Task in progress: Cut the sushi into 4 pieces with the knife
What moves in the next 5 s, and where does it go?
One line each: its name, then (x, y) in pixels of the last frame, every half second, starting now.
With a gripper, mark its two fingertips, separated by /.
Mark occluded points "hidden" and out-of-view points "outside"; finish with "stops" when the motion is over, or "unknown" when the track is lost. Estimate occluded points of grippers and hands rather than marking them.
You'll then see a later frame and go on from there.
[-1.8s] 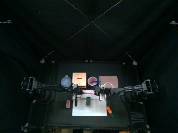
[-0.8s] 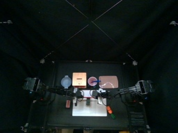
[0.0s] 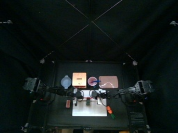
red knife: (89, 98) (89, 99) (89, 99) (89, 100) (89, 98) (89, 96) (89, 96) (89, 98) (88, 101) (88, 102) (88, 102)
sushi piece with green centre: (88, 98) (88, 98) (88, 98) (88, 98) (89, 97) (89, 95) stops
left gripper: (83, 99)/(83, 97) (83, 99)/(83, 98) (83, 100)/(83, 99) (84, 100)/(84, 99) (84, 99)/(84, 97) (84, 97)/(84, 95) (84, 97)/(84, 95) (83, 99)/(83, 97) (83, 101)/(83, 100) (83, 102)/(83, 101) (83, 103)/(83, 101)
right gripper: (92, 97)/(92, 99) (92, 98)/(92, 100) (92, 99)/(92, 100) (92, 99)/(92, 100) (92, 98)/(92, 99) (92, 96)/(92, 97) (92, 96)/(92, 97) (92, 98)/(92, 100) (92, 101)/(92, 102) (92, 102)/(92, 103) (91, 102)/(91, 103)

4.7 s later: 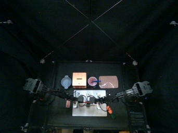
red knife: (88, 102) (88, 102) (88, 102) (88, 99) (88, 98) (88, 102) (88, 104) (88, 105) (88, 104) (88, 103) (88, 102)
sushi piece with red centre: (88, 102) (88, 101) (88, 100) (88, 98) (88, 96) stops
dark green sushi piece: (88, 104) (88, 104) (88, 104) (88, 104) (88, 104) (88, 104) (88, 104) (88, 104) (88, 103) (88, 102) (88, 100)
left gripper: (83, 103)/(83, 101) (84, 103)/(84, 102) (84, 102)/(84, 101) (84, 100)/(84, 98) (84, 99)/(84, 97) (83, 103)/(83, 101) (83, 105)/(83, 104) (83, 105)/(83, 104) (84, 105)/(84, 103) (84, 104)/(84, 102) (84, 102)/(84, 101)
right gripper: (92, 102)/(92, 104) (91, 102)/(91, 103) (91, 101)/(91, 102) (91, 99)/(91, 100) (91, 98)/(91, 99) (92, 102)/(92, 103) (92, 104)/(92, 105) (91, 104)/(91, 106) (91, 104)/(91, 105) (91, 102)/(91, 104) (91, 101)/(91, 103)

